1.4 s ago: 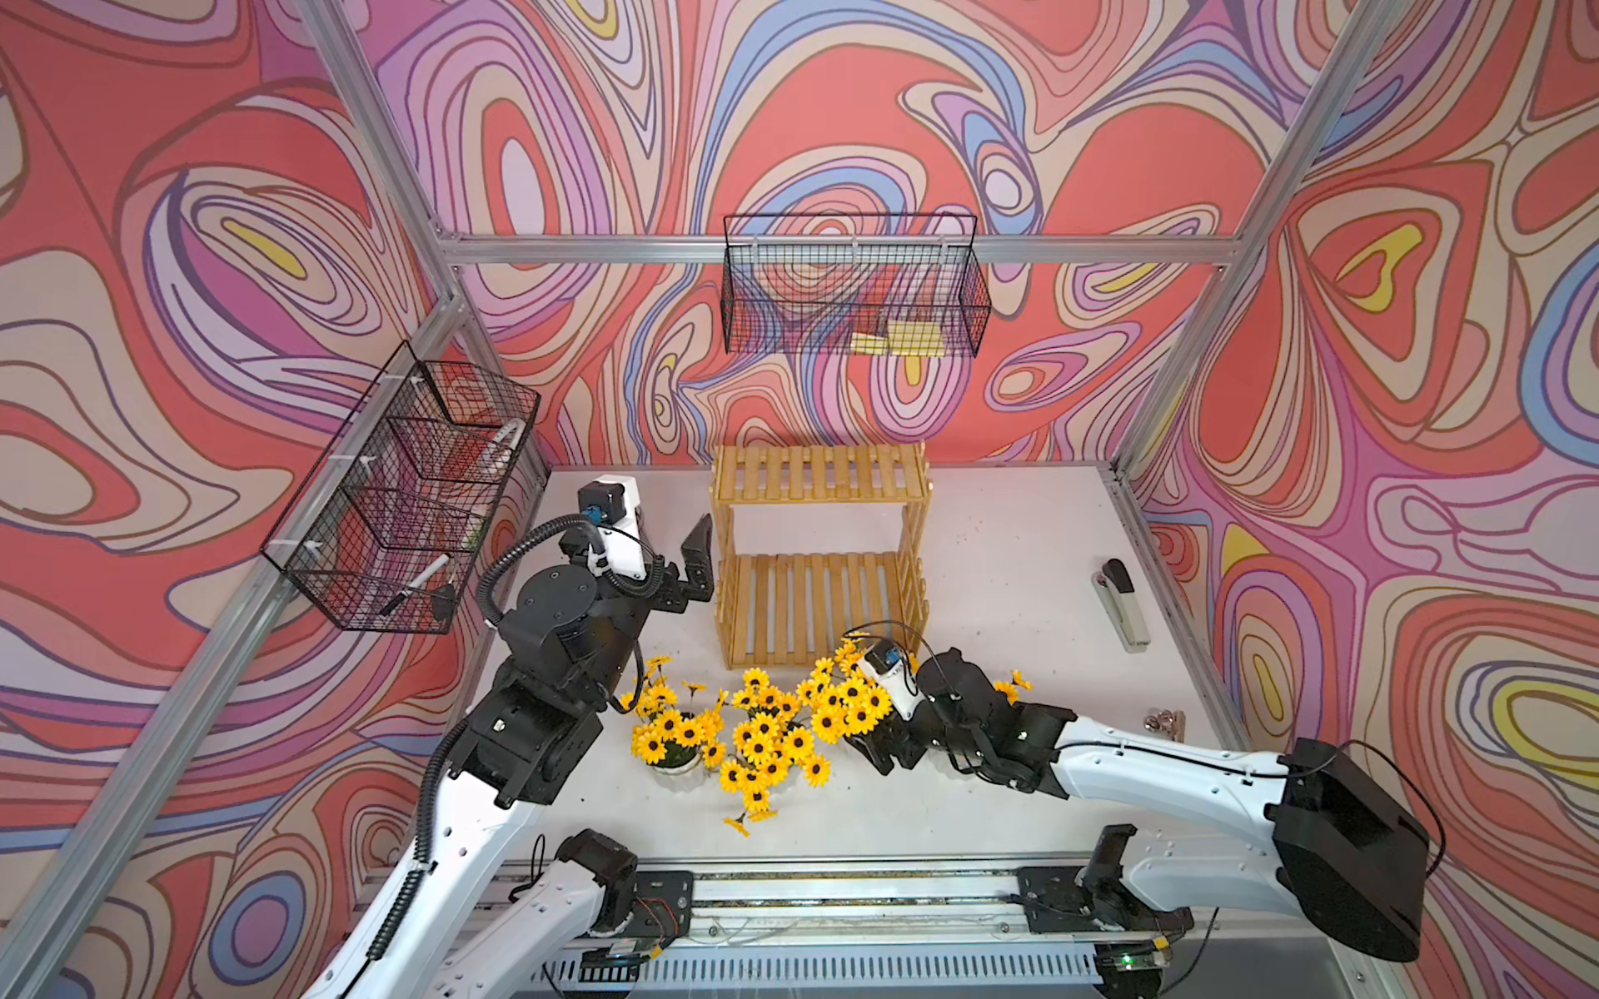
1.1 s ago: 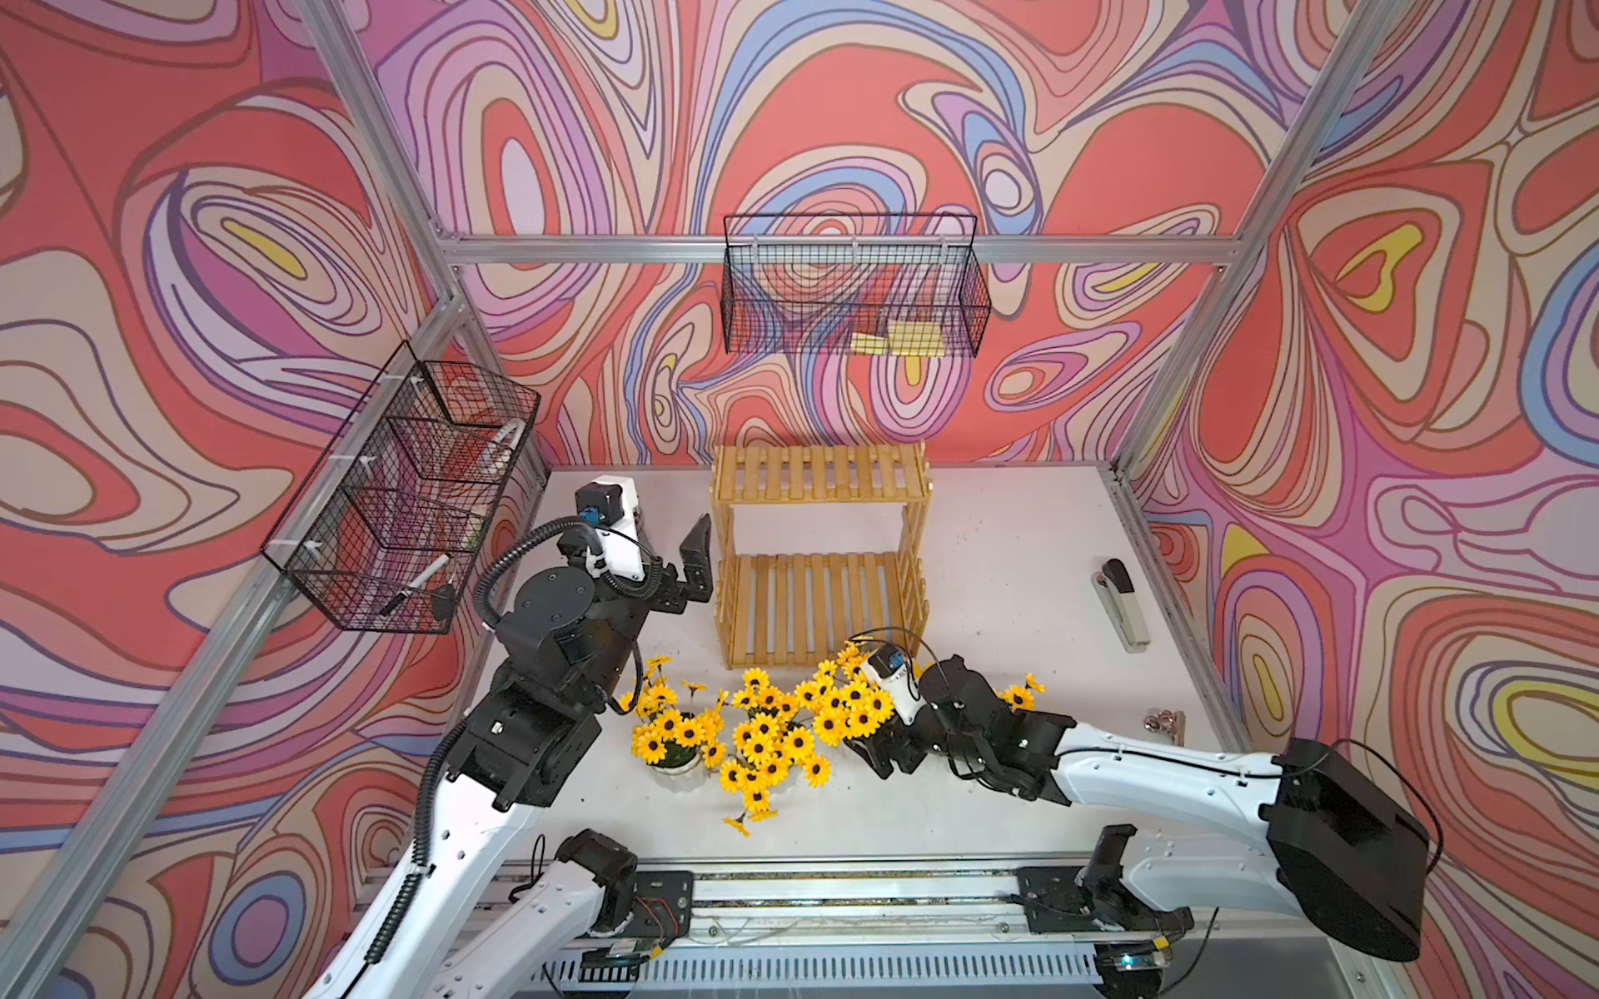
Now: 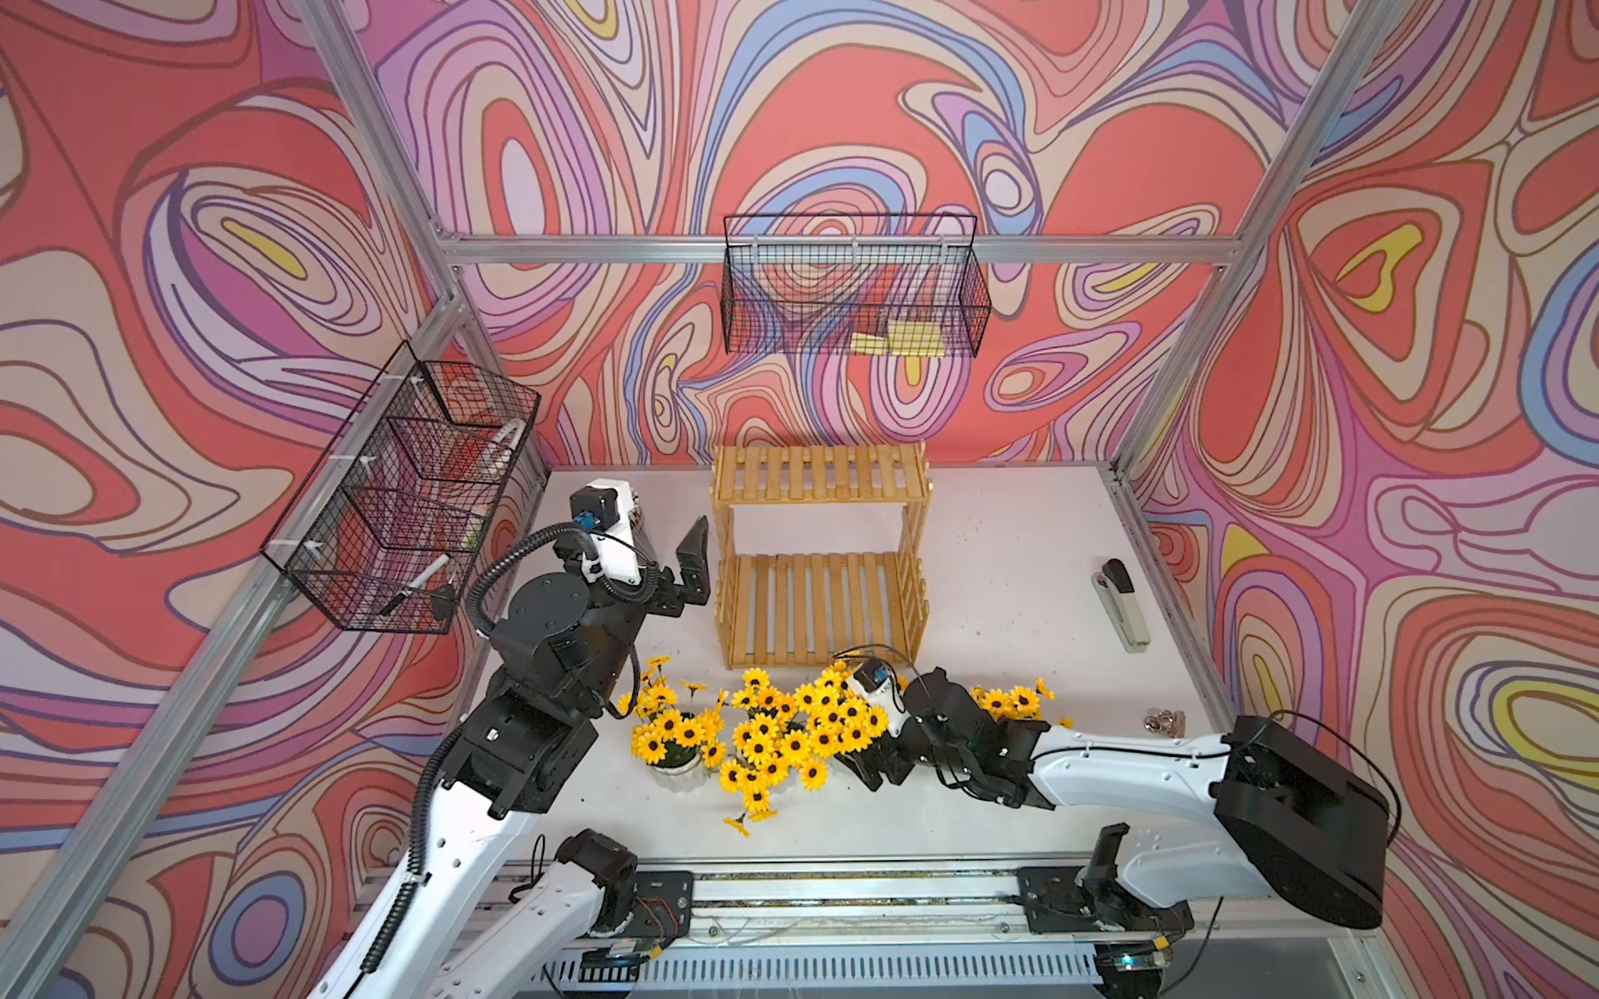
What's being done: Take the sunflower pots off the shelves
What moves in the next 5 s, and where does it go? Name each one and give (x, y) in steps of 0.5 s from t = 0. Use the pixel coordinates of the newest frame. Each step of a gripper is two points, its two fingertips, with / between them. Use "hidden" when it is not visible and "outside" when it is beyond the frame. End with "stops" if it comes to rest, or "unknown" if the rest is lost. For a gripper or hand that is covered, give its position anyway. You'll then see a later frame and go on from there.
robot's left gripper: (620, 510)/(704, 519) (620, 510)/(704, 519) (618, 510)/(702, 520) (617, 510)/(702, 520) (618, 510)/(702, 520) (606, 507)/(688, 510) (576, 558)/(648, 545) (581, 603)/(648, 590) (579, 609)/(644, 597) (604, 615)/(663, 608) (612, 616)/(670, 611)
robot's right gripper: (835, 752)/(871, 709) (835, 753)/(871, 710) (833, 753)/(871, 706) (833, 749)/(870, 700) (840, 737)/(877, 683) (872, 608)/(923, 572) (986, 539)/(1040, 540) (1011, 578)/(1073, 584) stops

